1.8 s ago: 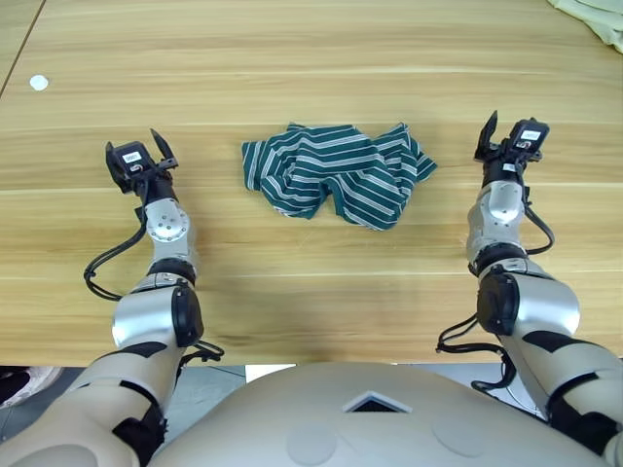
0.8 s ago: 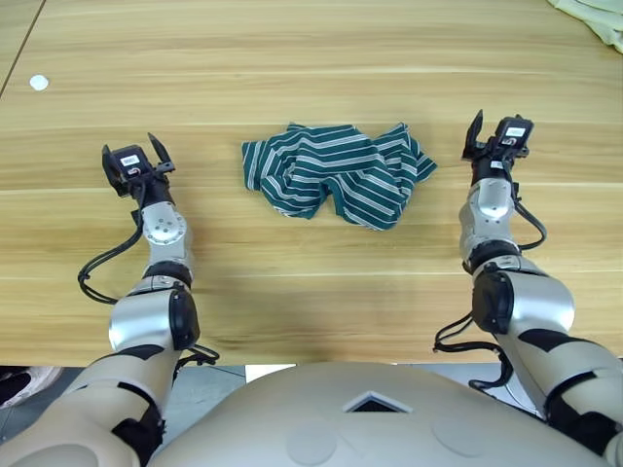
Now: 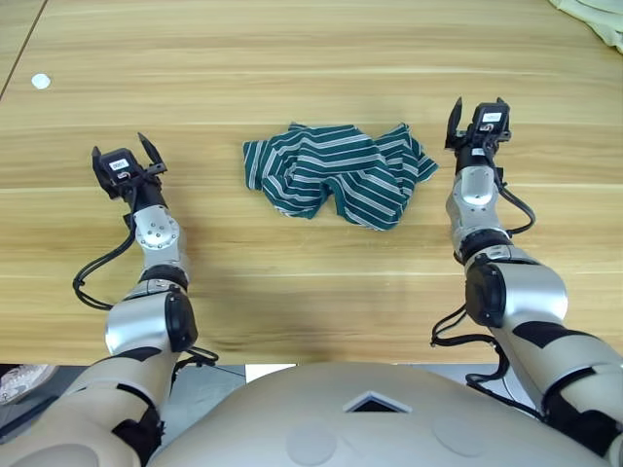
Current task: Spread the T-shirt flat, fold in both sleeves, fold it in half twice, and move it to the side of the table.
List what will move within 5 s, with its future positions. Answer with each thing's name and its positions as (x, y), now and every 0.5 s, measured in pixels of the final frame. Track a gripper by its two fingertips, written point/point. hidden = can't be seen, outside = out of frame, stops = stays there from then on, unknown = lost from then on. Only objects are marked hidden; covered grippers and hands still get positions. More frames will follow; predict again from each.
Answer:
left gripper: (95, 146)/(138, 132) (165, 158)/(191, 161) (235, 169)/(245, 191) (275, 177)/(276, 204) (274, 177)/(275, 191) (256, 161)/(259, 164) (226, 132)/(231, 135) (225, 126)/(230, 129) (233, 128)/(237, 131) (234, 128)/(237, 131) (241, 130)/(245, 133)
right gripper: (460, 96)/(499, 97) (450, 135)/(481, 123) (439, 173)/(463, 149) (429, 200)/(448, 168) (416, 214)/(430, 183) (400, 230)/(410, 200) (394, 237)/(402, 208) (385, 237)/(391, 208) (378, 228)/(383, 204) (386, 224)/(388, 215) (400, 210)/(402, 205)

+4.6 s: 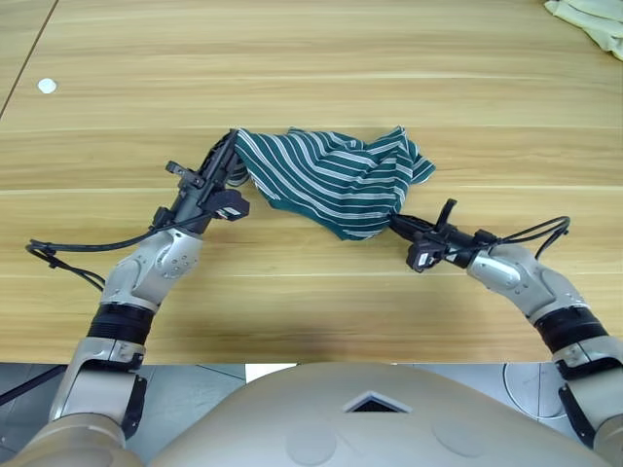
green striped T-shirt: (337, 178) (337, 178) (365, 125) hidden hidden hidden (352, 169) (350, 172) (343, 183) (337, 193) (333, 199)
left gripper: (234, 128)/(237, 131) (243, 130)/(247, 133) (185, 66)/(192, 71) outside outside outside (269, 188)/(282, 219) (285, 130)/(297, 167) (254, 157)/(268, 191) (223, 184)/(238, 214) (206, 203)/(221, 229)
right gripper: (387, 221)/(388, 215) (403, 207)/(405, 202) (574, 8)/(584, 3) outside outside outside (443, 229)/(459, 208) (453, 190)/(474, 166) (442, 187)/(461, 163) (430, 185)/(447, 160) (425, 184)/(440, 158)

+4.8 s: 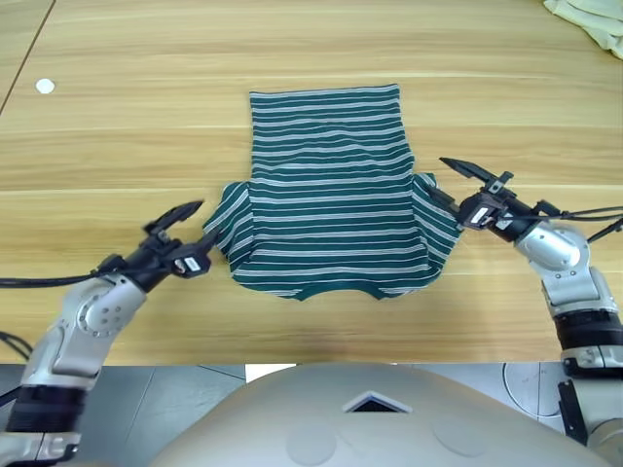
left gripper: (204, 200)/(221, 229) (209, 206)/(221, 231) (213, 211)/(220, 233) (211, 215)/(214, 231) (189, 212)/(192, 220) (195, 216)/(200, 230) (216, 225)/(221, 242) (217, 218)/(219, 231) (220, 219)/(222, 223) (229, 196)/(231, 200) (260, 187)/(262, 190)
right gripper: (423, 184)/(439, 158) (426, 185)/(442, 160) (429, 187)/(445, 162) (431, 188)/(448, 164) (432, 189)/(450, 166) (434, 189)/(452, 166) (435, 191)/(452, 169) (435, 196)/(452, 173) (435, 197)/(452, 174) (431, 199)/(448, 176) (422, 199)/(438, 176)

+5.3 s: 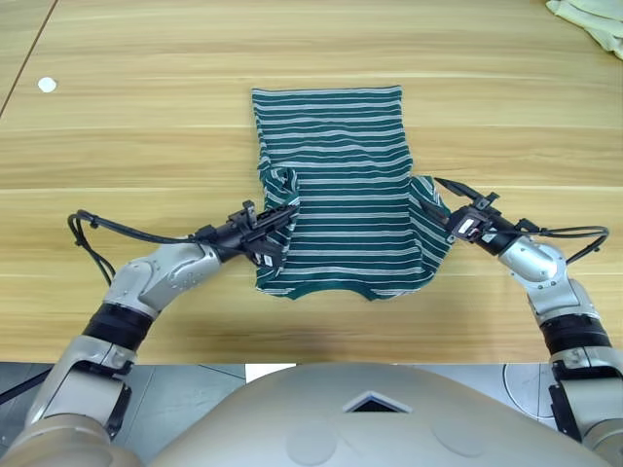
left gripper: (297, 205)/(298, 209) (295, 202)/(296, 222) (287, 188)/(293, 212) (280, 169)/(289, 194) (286, 176)/(293, 201) (290, 182)/(297, 206) (291, 186)/(299, 210) (290, 188)/(298, 211) (292, 187)/(300, 213) (294, 187)/(301, 215) (269, 217)/(273, 244)
right gripper: (419, 199)/(434, 177) (423, 201)/(438, 179) (476, 215)/(490, 194) (460, 225)/(470, 204) (457, 223)/(465, 204) (455, 219)/(458, 208) (442, 215)/(442, 210) (414, 212)/(415, 207) (396, 219)/(398, 211) (377, 226)/(382, 214) (409, 244)/(416, 226)

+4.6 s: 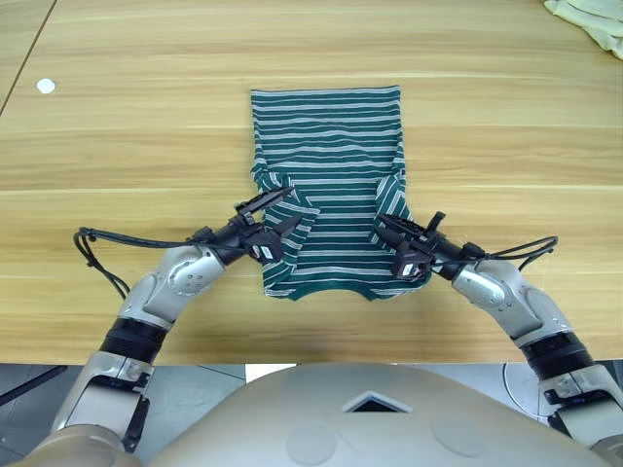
green striped T-shirt: (335, 194) (335, 194) (335, 194) (335, 194) (335, 194) (334, 193) (334, 191) (336, 180) (338, 151) (333, 147) (328, 152)
left gripper: (294, 187)/(302, 215) (263, 225)/(266, 252) (246, 254)/(245, 280) (278, 255)/(275, 277) (278, 273)/(278, 277) (277, 270)/(277, 274) (269, 249)/(270, 253) (263, 201)/(264, 206) (263, 105)/(267, 109) (254, 90)/(269, 103) (212, 81)/(234, 97)
right gripper: (374, 228)/(379, 215) (418, 248)/(425, 229) (450, 265)/(458, 241) (431, 271)/(436, 246) (420, 272)/(421, 249) (418, 258)/(418, 254) (425, 247)/(426, 242) (433, 204)/(434, 199) (419, 97)/(422, 92) (388, 93)/(397, 78) (353, 125)/(358, 101)

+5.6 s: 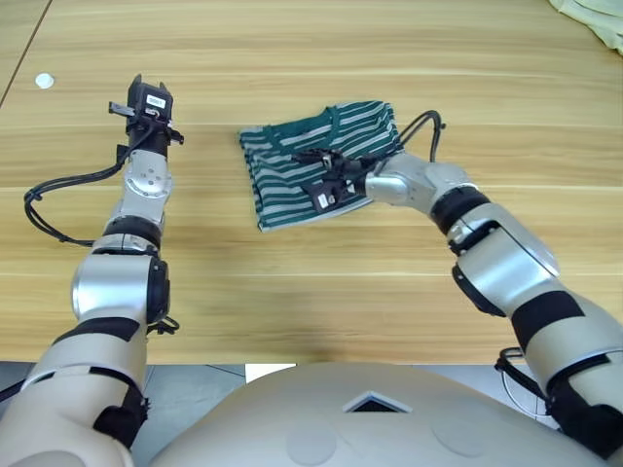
green striped T-shirt: (321, 163) (389, 200) (392, 200) (368, 204) (349, 220) (346, 223) (346, 223) (346, 223) (348, 223) (351, 218) (351, 197)
left gripper: (139, 74)/(162, 82) (258, 80)/(269, 99) (365, 123)/(365, 147) (347, 147)/(348, 169) (295, 123)/(307, 142) (221, 209)/(228, 232) (279, 257)/(272, 283) (297, 262)/(289, 281) (306, 271)/(301, 282) (312, 267)/(309, 272) (303, 213)/(301, 218)
right gripper: (300, 185)/(292, 157) (423, 151)/(445, 122) (456, 47)/(504, 24) (434, 74)/(479, 48) (424, 119)/(466, 88) (431, 265)/(442, 234) (408, 295)/(412, 264) (395, 300)/(399, 270) (400, 290)/(402, 273) (407, 270)/(407, 264) (422, 217)/(424, 210)

